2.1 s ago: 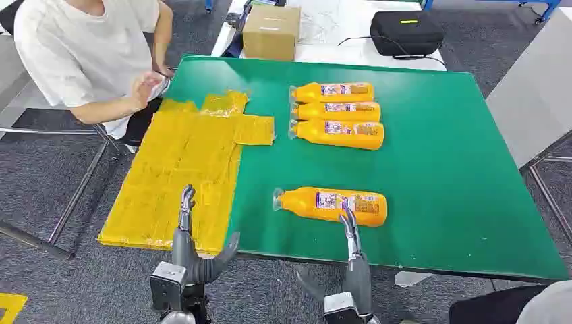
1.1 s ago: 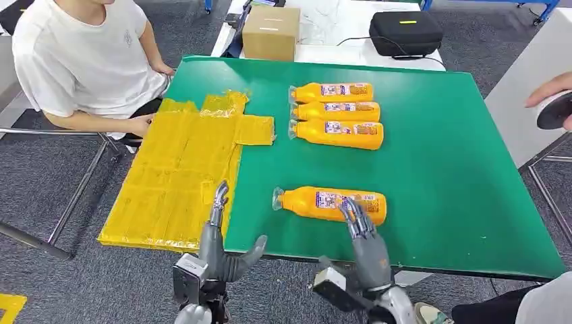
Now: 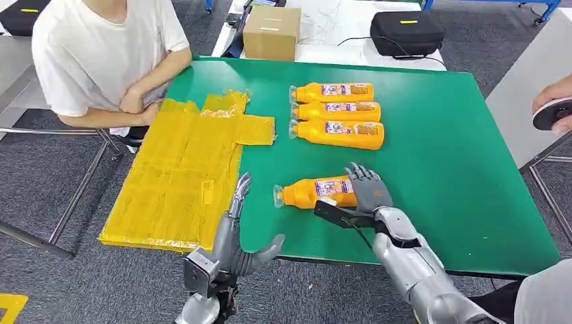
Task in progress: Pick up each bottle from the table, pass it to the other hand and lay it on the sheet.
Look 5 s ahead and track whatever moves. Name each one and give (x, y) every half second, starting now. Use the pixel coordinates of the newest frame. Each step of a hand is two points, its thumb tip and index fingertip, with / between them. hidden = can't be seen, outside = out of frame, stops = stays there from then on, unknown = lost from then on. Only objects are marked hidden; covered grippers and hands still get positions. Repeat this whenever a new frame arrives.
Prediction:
orange detergent bottle: (328, 192) (328, 187) (324, 185) (306, 181) (282, 188) (236, 214) (224, 216) (212, 213) (201, 209) (195, 203) (189, 196)
left robot hand: (282, 235)/(248, 175) (282, 235)/(248, 174) (282, 232)/(247, 171) (269, 230)/(240, 181) (256, 232)/(235, 196) (260, 238)/(237, 198) (252, 239)/(235, 196) (238, 235)/(226, 194) (226, 230)/(215, 192) (221, 222)/(198, 189) (216, 213)/(180, 185)
right robot hand: (334, 210)/(346, 168) (341, 205)/(345, 173) (340, 207)/(343, 173) (317, 212)/(328, 175) (286, 223)/(304, 184) (256, 251)/(264, 206) (247, 247)/(253, 206) (242, 244)/(247, 202) (241, 240)/(245, 198) (261, 233)/(262, 194) (282, 227)/(280, 190)
human hand (seated person's right) on the left: (158, 104)/(163, 108) (156, 117)/(160, 124) (154, 122)/(159, 129) (154, 123)/(158, 129) (154, 122)/(158, 128) (154, 123)/(158, 129) (154, 123)/(158, 129) (154, 122)/(158, 128) (157, 116)/(161, 122) (171, 85)/(176, 90) (186, 54)/(191, 59)
human hand with red bracelet on the right: (554, 130)/(534, 109) (558, 128)/(534, 113) outside outside outside outside outside outside outside outside (566, 199)/(542, 235)

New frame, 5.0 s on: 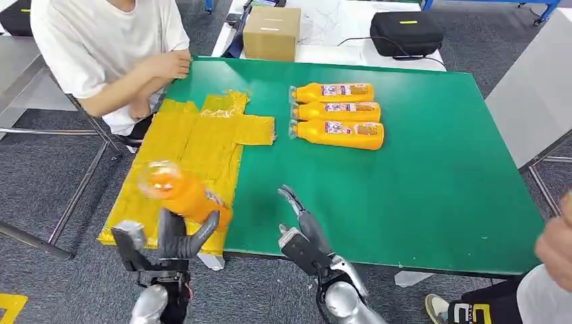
orange detergent bottle: (189, 196) (198, 182) (190, 185) (191, 185) (194, 184) (195, 185) (194, 184) (192, 183) (189, 130) (190, 110) (190, 112)
orange detergent bottle: (339, 133) (339, 133) (337, 147) (329, 202) (331, 206) (331, 208) (331, 208) (331, 208) (331, 208) (329, 204) (327, 198)
orange detergent bottle: (337, 112) (337, 112) (337, 113) (338, 117) (339, 118) (338, 119) (334, 124) (331, 128) stops
orange detergent bottle: (333, 92) (333, 92) (333, 92) (334, 93) (335, 96) (334, 97) (331, 101) (327, 106) stops
left robot hand: (216, 213)/(180, 185) (202, 205)/(181, 161) (203, 207)/(186, 162) (201, 204)/(197, 166) (202, 206)/(203, 159) (215, 206)/(204, 155) (195, 200)/(158, 144) (174, 195)/(113, 134) (180, 214)/(130, 150) (188, 217)/(158, 151) (195, 217)/(174, 152)
right robot hand: (282, 227)/(280, 190) (296, 231)/(293, 187) (298, 232)/(293, 186) (294, 233)/(285, 186) (293, 228)/(282, 184) (294, 228)/(285, 185) (307, 237)/(312, 189) (321, 245)/(339, 193) (344, 232)/(362, 188) (338, 220)/(353, 178) (335, 215)/(348, 175)
human hand (seated person's right) on the left: (186, 54)/(191, 59) (282, 93)/(298, 95) (326, 137)/(346, 142) (324, 187)/(339, 193) (330, 160)/(349, 164) (318, 84)/(341, 99) (260, 130)/(276, 146) (202, 175)/(212, 192) (185, 118)/(191, 133) (183, 100)/(189, 114) outside
human hand (seated person's left) on the right: (131, 106)/(136, 118) (136, 106)/(140, 119) (140, 108)/(144, 120) (142, 112)/(146, 122) (145, 115)/(149, 125) (145, 114)/(150, 125) (142, 111)/(147, 124) (139, 107)/(145, 123) (142, 111)/(147, 124) stops
human hand with red bracelet on the right: (566, 199)/(542, 235) (506, 177)/(459, 180) (490, 168)/(441, 177) (516, 150)/(467, 164) (549, 109)/(517, 120) outside outside outside (570, 104)/(556, 89) (570, 111)/(558, 95) (571, 111)/(560, 95)

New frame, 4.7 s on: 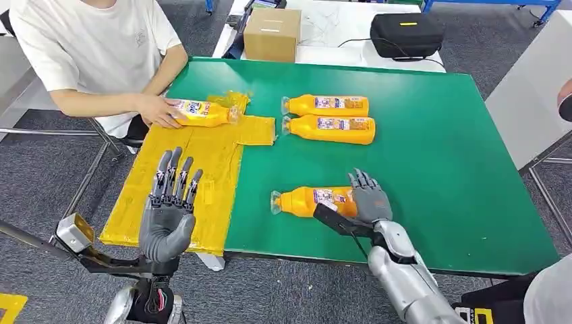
orange detergent bottle: (327, 201) (326, 196) (320, 193) (295, 202) (269, 211) (254, 221) (256, 229) (256, 226) (256, 224) (251, 217) (232, 194)
orange detergent bottle: (331, 128) (331, 128) (331, 128) (331, 128) (331, 128) (331, 128) (331, 128) (331, 128) (331, 128) (329, 137) (322, 174)
left robot hand: (191, 217)/(169, 151) (198, 217)/(177, 153) (208, 219)/(187, 156) (231, 228)/(208, 169) (254, 236)/(229, 182) (268, 241)/(245, 186) (269, 237)/(253, 180) (269, 230)/(249, 182) (269, 222)/(245, 184) (266, 216)/(237, 183) (252, 200)/(232, 167)
right robot hand: (335, 217)/(349, 175) (335, 214)/(346, 176) (330, 214)/(339, 179) (306, 230)/(314, 191) (283, 245)/(289, 202) (268, 258)/(273, 212) (265, 264)/(271, 216) (261, 257)/(266, 204) (256, 249)/(260, 192) (265, 232)/(263, 178) (289, 211)/(277, 160)
human hand (seated person's right) on the left: (180, 102)/(186, 117) outside outside outside outside outside outside outside outside (311, 111)/(327, 113) (307, 158)/(321, 167)
human hand with red bracelet on the right: (570, 116)/(559, 98) (571, 108)/(561, 93) (571, 101)/(562, 89) outside outside outside outside outside outside outside outside

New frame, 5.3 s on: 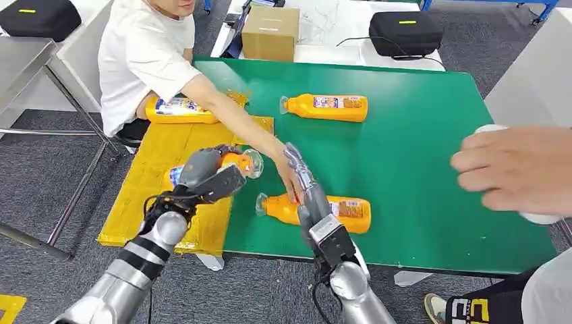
orange detergent bottle: (214, 170) (203, 170) (178, 173) (173, 185) (180, 189) (184, 189) (185, 179) (186, 142) (185, 132) stops
left robot hand: (238, 180)/(238, 149) (227, 183)/(230, 147) (206, 188)/(211, 153) (204, 197)/(205, 160) (226, 197)/(219, 152) (225, 185)/(214, 137) (192, 139)/(152, 91) (171, 160)/(125, 108) (173, 187)/(122, 126) (187, 188)/(137, 119) (197, 189)/(154, 117)
right robot hand: (301, 208)/(286, 151) (309, 205)/(292, 148) (312, 202)/(297, 147) (311, 201)/(293, 149) (310, 201)/(294, 151) (311, 203)/(295, 153) (309, 208)/(300, 159) (310, 227)/(331, 171) (348, 234)/(361, 183) (332, 227)/(341, 182) (326, 220)/(334, 177)
human hand (seated person's right) on the left: (292, 194)/(304, 200) (286, 68)/(298, 73) outside outside (75, 56)/(66, 50) (135, 131)/(144, 146) (155, 167)/(168, 180) (167, 132)/(172, 149) (149, 115)/(154, 132) (138, 93)/(144, 95) (149, 86)/(156, 85)
human hand (seated person's left) on the right: (139, 107)/(145, 121) (139, 108)/(145, 122) (140, 110)/(145, 125) (140, 111)/(146, 126) (139, 111)/(144, 126) (136, 110)/(142, 125) (135, 107)/(141, 122) (134, 105)/(139, 119) (126, 93)/(131, 107) (131, 39)/(134, 35) (152, 15)/(156, 1)
human hand with red bracelet on the right: (510, 130)/(463, 143) (484, 147)/(437, 163) (488, 143)/(440, 160) (502, 123)/(451, 144) (539, 100)/(482, 114) (566, 52)/(527, 78) outside outside (570, 109)/(566, 95) (570, 119)/(565, 104) outside

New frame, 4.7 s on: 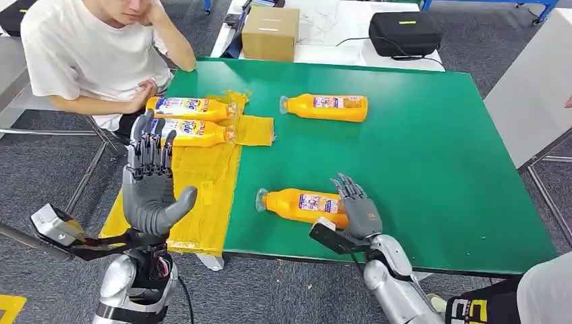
orange detergent bottle: (314, 208) (315, 198) (319, 186) (311, 182) (302, 178) (299, 171) (262, 187) (233, 199) (240, 192) (237, 190) (224, 179)
left robot hand: (192, 188)/(142, 115) (200, 190)/(162, 117) (206, 193)/(173, 122) (210, 187)/(178, 127) (214, 181)/(183, 132) (241, 208)/(220, 164) (252, 216)/(235, 171) (245, 213)/(231, 167) (249, 212)/(229, 175) (248, 209)/(227, 174) (236, 199)/(217, 162)
right robot hand: (325, 224)/(333, 180) (327, 218)/(335, 175) (327, 208)/(332, 177) (322, 209)/(327, 177) (317, 211)/(323, 177) (307, 208)/(319, 173) (279, 224)/(285, 183) (254, 235)/(256, 189) (245, 243)/(256, 180) (253, 231)/(254, 178) (299, 224)/(303, 166)
human hand (seated person's right) on the left: (147, 87)/(154, 86) (151, 86)/(158, 85) (180, 76)/(188, 81) (182, 80)/(191, 85) (185, 83)/(194, 88) (185, 80)/(194, 84) (185, 79)/(194, 84) (185, 79)/(194, 83) (185, 79)/(194, 83) (185, 79)/(194, 83) (224, 85)/(236, 87)
human hand (seated person's left) on the right: (143, 18)/(147, 2) (157, 13)/(163, 0) (160, 15)/(164, 1) (160, 15)/(163, 1) (159, 15)/(162, 1) (158, 11)/(160, 0) (157, 11)/(160, 0) (157, 11)/(160, 0) (157, 11)/(160, 0) (157, 11)/(160, 0) (164, 11)/(167, 0)

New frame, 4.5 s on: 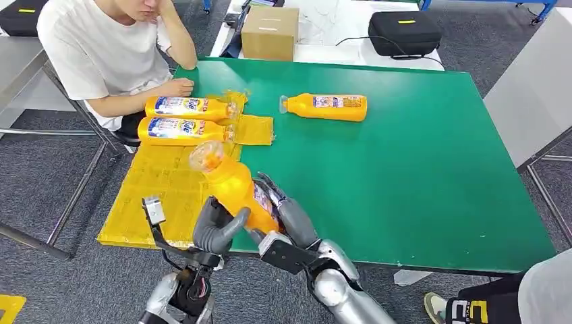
orange detergent bottle: (237, 190) (224, 179) (211, 169) (198, 158) (188, 175) (186, 183) (188, 183) (189, 182) (182, 170) (179, 154) (182, 152)
orange detergent bottle: (325, 107) (325, 107) (325, 107) (325, 107) (320, 159) (316, 191) (315, 201) (316, 201) (316, 201) (325, 200) (332, 201)
left robot hand: (248, 209)/(227, 174) (236, 199)/(217, 162) (224, 188)/(207, 150) (213, 177)/(198, 138) (209, 190)/(200, 154) (215, 198)/(206, 157) (221, 193)/(204, 144) (196, 170)/(159, 124) (163, 162)/(111, 115) (172, 176)/(124, 125) (178, 183)/(133, 130)
right robot hand: (253, 231)/(254, 178) (299, 224)/(303, 166) (344, 218)/(352, 154) (390, 211)/(401, 141) (361, 206)/(383, 143) (352, 204)/(372, 146) (359, 205)/(367, 149) (337, 215)/(347, 159) (302, 231)/(321, 180) (315, 231)/(336, 185) (322, 226)/(345, 181)
human hand (seated person's right) on the left: (185, 79)/(194, 83) (224, 85)/(236, 87) (262, 91)/(277, 90) (301, 97)/(319, 93) (310, 147)/(327, 149) (312, 176)/(329, 180) (278, 153)/(295, 156) (205, 133)/(218, 139) (163, 161)/(169, 176) (159, 139)/(156, 153) (141, 117)/(142, 127)
human hand (seated person's left) on the right: (157, 11)/(160, 0) (164, 11)/(167, 0) (170, 11)/(174, 0) (176, 11)/(181, 0) (187, 15)/(193, 1) (194, 19)/(202, 2) (190, 18)/(198, 2) (172, 15)/(178, 1) (159, 14)/(165, 0) stops
human hand with red bracelet on the right: outside outside outside (521, 198)/(470, 216) (533, 189)/(476, 211) (551, 166)/(508, 190) (566, 146)/(536, 170) outside outside outside (570, 106)/(553, 89)

